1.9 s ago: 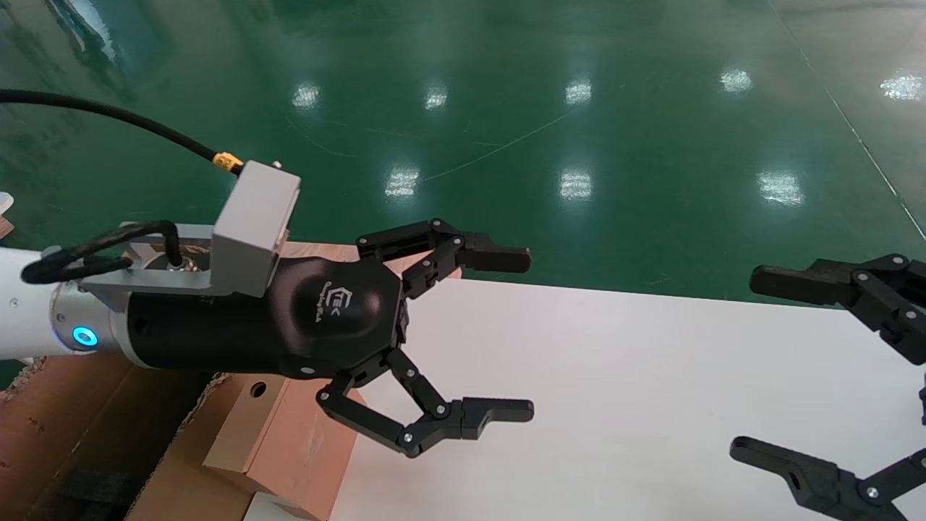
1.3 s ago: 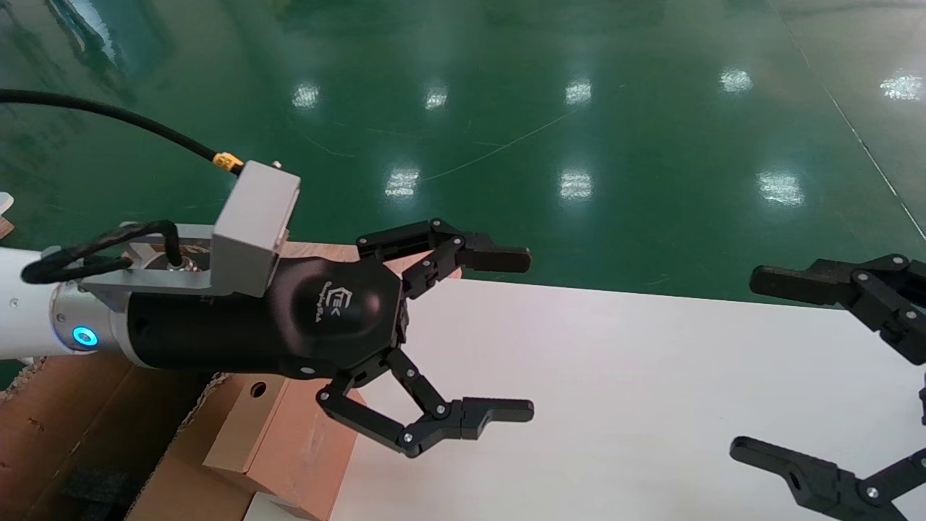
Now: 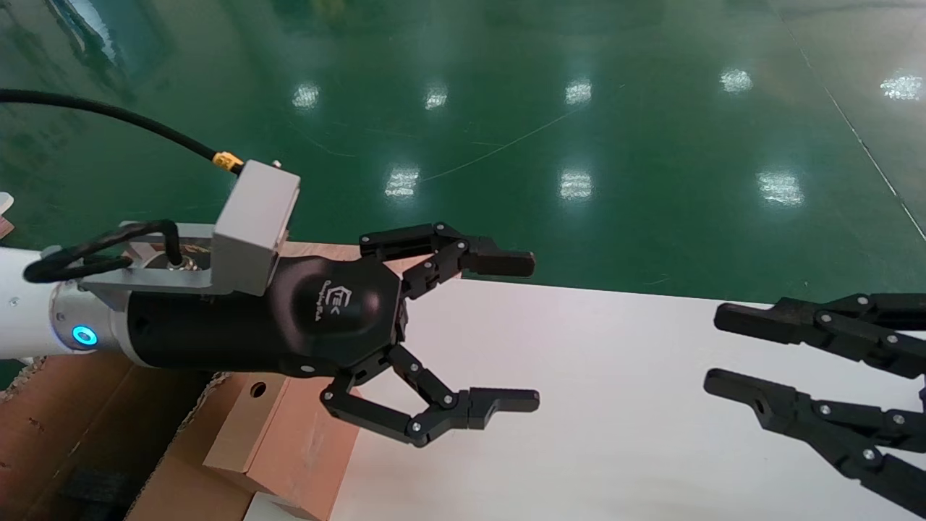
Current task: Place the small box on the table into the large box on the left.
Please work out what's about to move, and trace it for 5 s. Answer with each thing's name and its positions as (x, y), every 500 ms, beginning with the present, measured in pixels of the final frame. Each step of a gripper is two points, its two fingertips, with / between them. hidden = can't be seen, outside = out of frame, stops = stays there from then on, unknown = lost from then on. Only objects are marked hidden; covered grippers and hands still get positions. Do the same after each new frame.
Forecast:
robot's left gripper: (539, 383)/(539, 269) (451, 383)/(449, 292) (406, 375)/(403, 296) (345, 337)/(333, 275) (337, 323)/(320, 267) (335, 316)/(309, 270) (330, 344)/(300, 302) (327, 382)/(296, 340) (328, 405)/(296, 363) stops
robot's right gripper: (900, 448)/(910, 359) (893, 411)/(896, 386) (893, 402)/(894, 393) (893, 402)/(895, 393) (894, 402)/(895, 393) (894, 402)/(895, 393) (894, 402)/(895, 393) (894, 402)/(895, 393) (894, 401)/(895, 392) (894, 406)/(896, 388) (899, 437)/(908, 363)

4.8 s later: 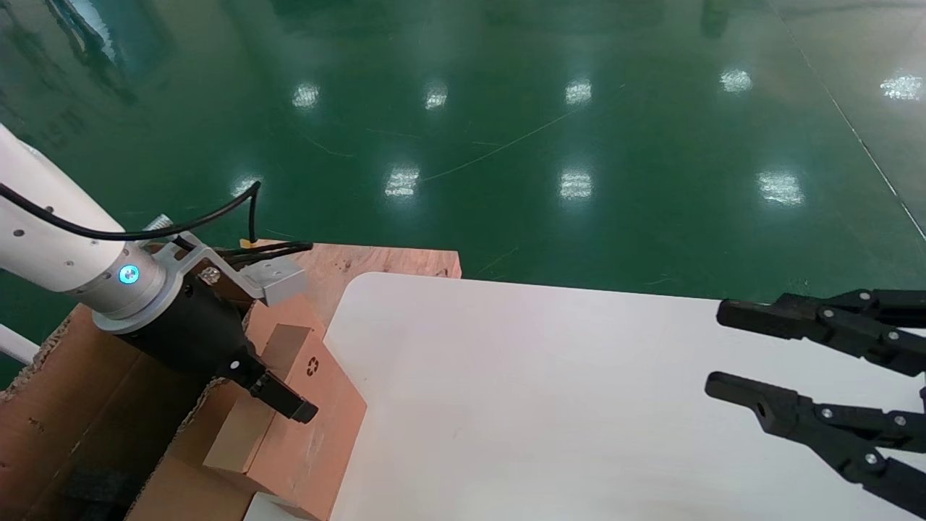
small brown cardboard box: (285, 424) (290, 417) (296, 320) (215, 169) (85, 182) (88, 260) (91, 338) (78, 373) (72, 397) (76, 406) (81, 410)
robot's left gripper: (328, 405)/(298, 365) (328, 399)/(306, 370) (345, 302)/(335, 287) (236, 122)/(225, 110) (81, 184)/(67, 176) (86, 281)/(74, 275) (117, 315)/(107, 309) (113, 336)/(103, 330) (99, 367)/(88, 362) (88, 378)/(78, 374) (91, 380)/(74, 374)
robot's right gripper: (895, 421)/(901, 376) (911, 468)/(924, 345) outside outside stops

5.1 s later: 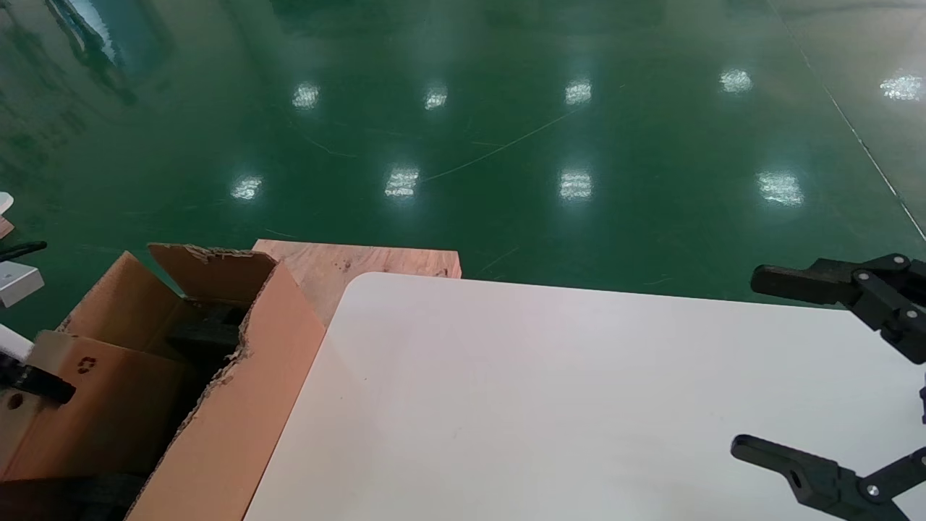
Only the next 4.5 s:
small brown cardboard box: (83, 411) (124, 418) (166, 424) (182, 427) stops
robot's left gripper: (92, 380)/(73, 373) (117, 369)/(82, 352) (247, 300)/(220, 262) (372, 270)/(355, 217) (422, 290)/(409, 232) (495, 333)/(487, 263) (547, 370)/(543, 279) (558, 395)/(560, 276) (536, 404)/(540, 264) (539, 404)/(543, 266)

